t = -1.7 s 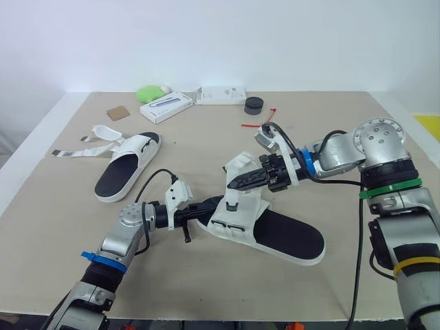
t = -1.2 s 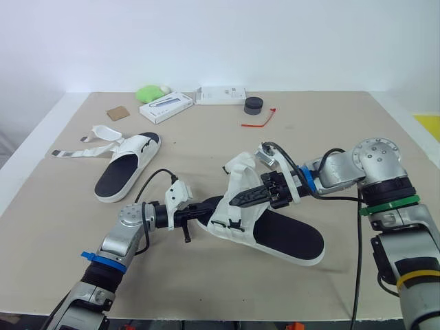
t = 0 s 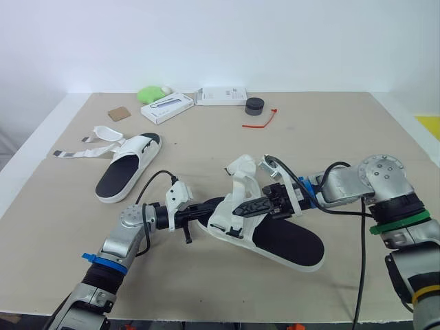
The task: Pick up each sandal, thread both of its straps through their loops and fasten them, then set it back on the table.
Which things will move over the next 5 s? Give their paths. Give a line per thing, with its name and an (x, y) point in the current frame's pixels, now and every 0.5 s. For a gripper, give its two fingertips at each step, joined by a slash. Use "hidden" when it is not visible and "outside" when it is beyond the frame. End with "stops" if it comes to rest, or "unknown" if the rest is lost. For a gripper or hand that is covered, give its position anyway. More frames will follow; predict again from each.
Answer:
white and black strap sandal: (258, 225) (258, 225) (258, 224) (258, 224) (258, 225) (259, 225) (260, 225) (260, 225) (259, 222) (258, 213) (257, 204)
right gripper: (232, 213)/(234, 211) (232, 216)/(234, 214) (231, 212)/(233, 210) (229, 210)/(231, 207) (232, 214)/(234, 211) (240, 217)/(242, 214) (248, 220)/(250, 216) (247, 243)/(252, 236) (239, 259)/(246, 249) (239, 252)/(244, 244) (239, 244)/(243, 240)

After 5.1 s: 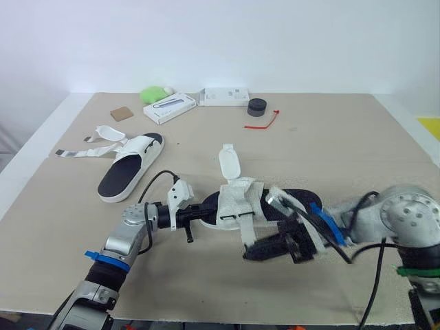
left gripper: (224, 207)/(221, 216) (222, 210)/(220, 218) (222, 210)/(220, 219) stops
right gripper: (243, 257)/(246, 252) (225, 192)/(228, 190) (220, 176)/(223, 175) (227, 173)/(229, 173) (241, 176)/(245, 184) (240, 135)/(250, 148) (216, 153)/(221, 159) (207, 150)/(212, 154) (208, 143)/(212, 146) (209, 148)/(212, 151) (210, 169)/(213, 177)

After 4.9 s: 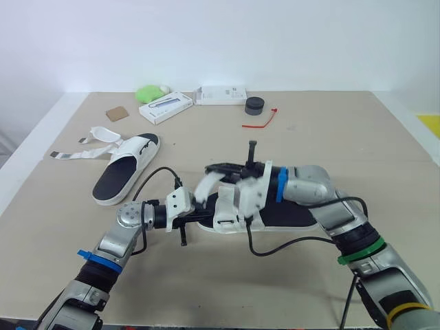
right gripper: (205, 168)/(208, 173) (228, 169)/(236, 193) (235, 190)/(246, 211) (232, 225)/(243, 226) (228, 259)/(241, 242) (222, 234)/(230, 224) (216, 209)/(219, 205) (218, 201)/(221, 199) (222, 200)/(225, 197) (220, 199)/(223, 197) (217, 199)/(220, 197)

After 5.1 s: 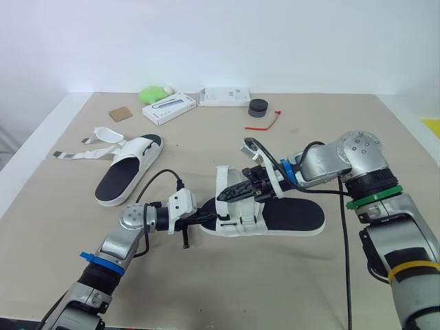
right gripper: (217, 199)/(219, 197) (221, 204)/(224, 202) (225, 207)/(228, 205) (225, 204)/(228, 202) (224, 201)/(227, 198) (224, 201)/(226, 198) (224, 210)/(227, 207) (225, 219)/(228, 217) (237, 246)/(239, 232) (249, 272)/(250, 247) (241, 268)/(250, 242)

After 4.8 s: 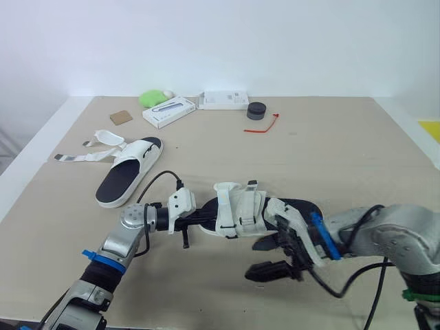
white and black strap sandal: (258, 214) (257, 210) (256, 206) (253, 207) (251, 207) (252, 207) (256, 209) (260, 210) stops
right gripper: (245, 276)/(252, 248) (235, 255)/(248, 232) (227, 237)/(245, 218) (221, 239)/(240, 222) (218, 240)/(235, 224) (217, 239)/(230, 226) (216, 238)/(224, 230) (216, 237)/(219, 234) (211, 186)/(214, 186) (226, 228)/(233, 217) (236, 260)/(243, 248)

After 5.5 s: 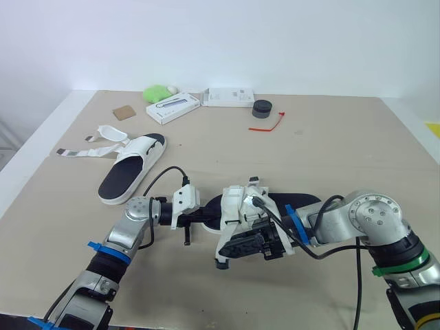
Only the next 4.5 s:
white and black strap sandal: (261, 212) (261, 210) (261, 209) (261, 209) (261, 208) (260, 207) (258, 208) (258, 206) (260, 202) (261, 200)
right gripper: (218, 253)/(221, 250) (216, 224)/(219, 222) (217, 203)/(220, 202) (222, 192)/(225, 192) (224, 190)/(227, 190) (217, 188)/(219, 188) (215, 189)/(218, 189) (216, 175)/(219, 176) (231, 161)/(236, 163) (267, 176)/(272, 178)

